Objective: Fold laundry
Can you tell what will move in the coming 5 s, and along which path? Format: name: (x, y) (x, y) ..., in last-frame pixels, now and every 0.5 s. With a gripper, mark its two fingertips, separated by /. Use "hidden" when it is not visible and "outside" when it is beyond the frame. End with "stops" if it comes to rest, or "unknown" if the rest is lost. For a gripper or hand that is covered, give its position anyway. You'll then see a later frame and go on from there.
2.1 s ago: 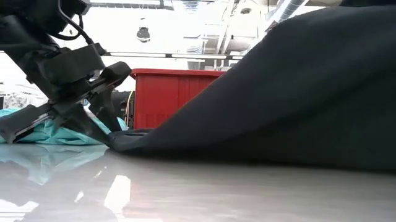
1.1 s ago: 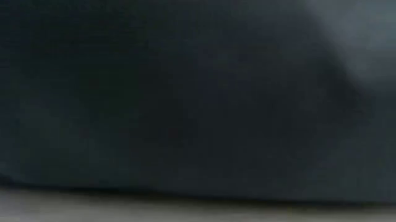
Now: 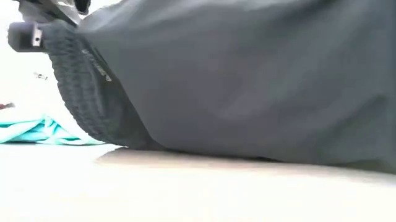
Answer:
dark gray pants: (266, 77) (275, 79) (260, 74) (257, 82) (255, 89) (252, 98) (249, 107) (247, 113) (249, 123) (250, 129) (248, 132)
robot's left gripper: (85, 31)/(85, 31) (131, 20)/(131, 20) outside outside (125, 3)/(125, 3) (120, 53)/(120, 53) (131, 61)/(131, 61) (136, 71)/(136, 71) (146, 98)/(146, 98) (157, 105)/(157, 105) (154, 108)/(163, 105)
robot's right gripper: outside outside outside outside (347, 22)/(348, 23) (321, 42)/(322, 42) (320, 64)/(320, 65) (311, 85)/(311, 85) (317, 102)/(318, 102) (314, 117)/(316, 116) (308, 118)/(320, 116)

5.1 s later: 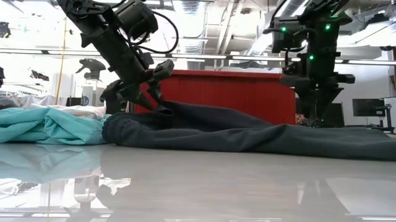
robot's left gripper: (154, 107)/(164, 104) (154, 105)/(166, 102) (181, 39)/(183, 23) (174, 101)/(174, 101) (164, 101)/(164, 101) (186, 71)/(186, 71) (164, 117)/(164, 117) (153, 135)/(153, 135) (153, 133)/(153, 133) (166, 116)/(166, 116) (177, 42)/(177, 42)
robot's right gripper: (307, 118)/(320, 116) (306, 118)/(319, 116) (276, 94)/(282, 97) (273, 95)/(273, 95) (274, 95)/(274, 95) (276, 96)/(276, 96) (280, 102)/(280, 102) (308, 143)/(308, 143) (313, 138)/(314, 138) (270, 77)/(270, 79) (254, 46)/(251, 60)

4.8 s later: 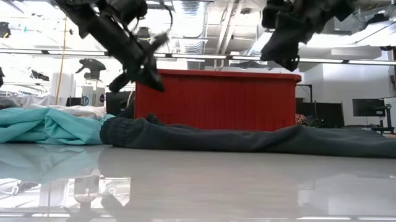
robot's left gripper: (167, 85)/(167, 85) outside outside outside (140, 44)/(140, 44) (162, 108)/(162, 108) (185, 103)/(185, 103) (158, 82)/(158, 82) (191, 69)/(192, 65) (165, 111)/(155, 117) (160, 138)/(144, 148)
robot's right gripper: (263, 52)/(262, 59) (246, 69)/(242, 77) (239, 128)/(235, 130) (241, 149)/(237, 149) (238, 151)/(238, 151) (236, 147)/(238, 148) (228, 146)/(230, 147) (221, 143)/(224, 144) (219, 141)/(224, 144) (217, 140)/(221, 143) (215, 139)/(219, 142)

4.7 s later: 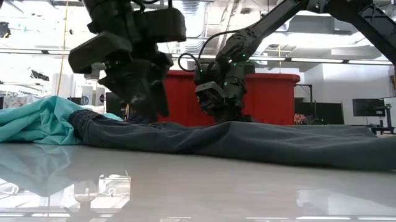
dark gray pants: (247, 141) (247, 142) (247, 143) (224, 127) (201, 112) (195, 107) (193, 106) (191, 104) (191, 105) (193, 108) (190, 100)
robot's left gripper: (166, 115)/(155, 121) (159, 144)/(147, 156) (136, 159)/(135, 160) (128, 135)/(128, 135) (147, 71)/(147, 71) (161, 19)/(161, 19) (154, 23)/(154, 23) (154, 59)/(154, 59) (167, 38)/(167, 38) (177, 66)/(177, 66) (172, 46)/(172, 46)
robot's right gripper: (216, 140)/(221, 143) (215, 139)/(219, 142) (224, 138)/(229, 142) (229, 137)/(230, 139) (228, 78)/(229, 80) (215, 45)/(215, 47) (218, 58)/(219, 60) (216, 60)/(217, 60) (205, 55)/(206, 55) (218, 83)/(218, 83) (222, 57)/(223, 57)

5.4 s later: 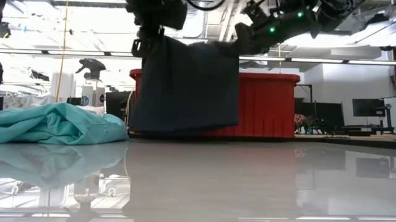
dark gray pants: (187, 88) (188, 109) (195, 110) (192, 72) (187, 111) (188, 106) (177, 99) (175, 123) (179, 129) stops
robot's left gripper: (165, 37)/(165, 37) (167, 79)/(167, 79) (167, 58)/(167, 58) (152, 27)/(152, 27) (156, 65)/(156, 65) (157, 56)/(157, 57) (142, 55)/(142, 55) (117, 97)/(117, 97) (73, 135)/(73, 135) (86, 68)/(68, 58) (60, 109)/(32, 103)
robot's right gripper: (222, 55)/(223, 55) (234, 74)/(235, 74) (236, 70)/(237, 70) (224, 32)/(225, 31) (238, 83)/(239, 83) (223, 65)/(224, 64) (215, 77)/(215, 76) (249, 135)/(248, 135) (285, 116)/(283, 117) (324, 24)/(287, 71) (390, 52)/(337, 107)

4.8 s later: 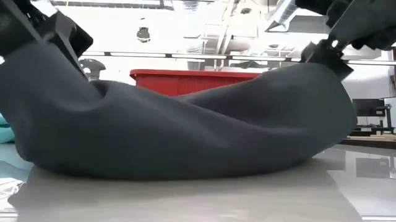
dark gray pants: (176, 126) (179, 135) (179, 137) (182, 142) (183, 142) (183, 140) (182, 138) (181, 138) (179, 138) (178, 139) (186, 140)
robot's left gripper: (80, 82)/(54, 72) (46, 106)/(8, 96) (59, 109)/(31, 101) (67, 107)/(42, 100) (57, 109)/(26, 101) outside (147, 9)/(65, 9) (147, 91)/(93, 120) (145, 93)/(98, 116) (135, 139)/(83, 176) (112, 177)/(94, 196)
robot's right gripper: (344, 38)/(303, 86) outside/(346, 32) outside/(248, 6) (317, 133)/(254, 123) (340, 200)/(285, 167) (317, 200)/(276, 172) (279, 192)/(254, 169) (270, 190)/(249, 168) (268, 190)/(248, 168) (255, 186)/(237, 166) (260, 184)/(250, 174)

